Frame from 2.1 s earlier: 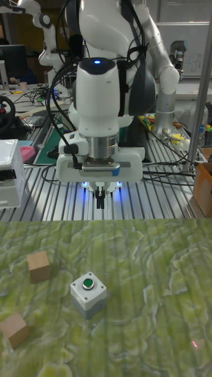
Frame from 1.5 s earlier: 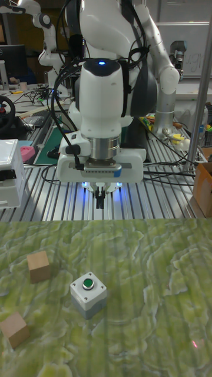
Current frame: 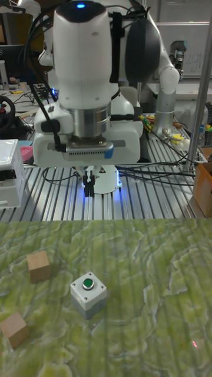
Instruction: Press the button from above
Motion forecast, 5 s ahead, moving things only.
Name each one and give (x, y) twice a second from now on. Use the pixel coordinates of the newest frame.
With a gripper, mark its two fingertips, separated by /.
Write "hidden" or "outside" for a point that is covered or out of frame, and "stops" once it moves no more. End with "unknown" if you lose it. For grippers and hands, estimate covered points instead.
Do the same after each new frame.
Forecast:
robot gripper: (87, 196)/(92, 196) (85, 217)/(89, 216) (84, 222)/(89, 222) (83, 224)/(88, 224) (83, 226)/(88, 226) (84, 228)/(88, 228) (85, 237)/(89, 237) (87, 253)/(91, 253) (88, 270)/(93, 270) (89, 278)/(93, 277) (89, 280)/(93, 280)

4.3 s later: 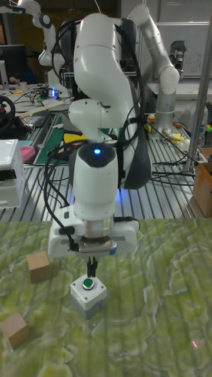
robot gripper: (89, 277)/(93, 277) (89, 279)/(93, 279) (88, 281)/(92, 281) (88, 283)/(92, 283) (88, 283)/(92, 282) (88, 283)/(92, 282) (88, 283)/(92, 282) (89, 282)/(92, 282) (82, 282)/(99, 281) (77, 282)/(104, 281) (76, 282)/(107, 281)

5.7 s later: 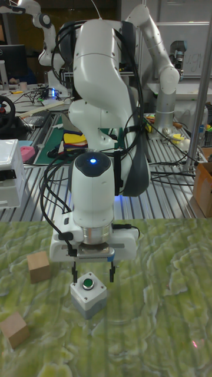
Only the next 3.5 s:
robot gripper: (75, 282)/(112, 282) (80, 281)/(116, 281) (85, 281)/(121, 280) (86, 283)/(122, 283) (88, 286)/(124, 286) (86, 280)/(122, 280) (84, 273)/(120, 273) (83, 270)/(119, 270)

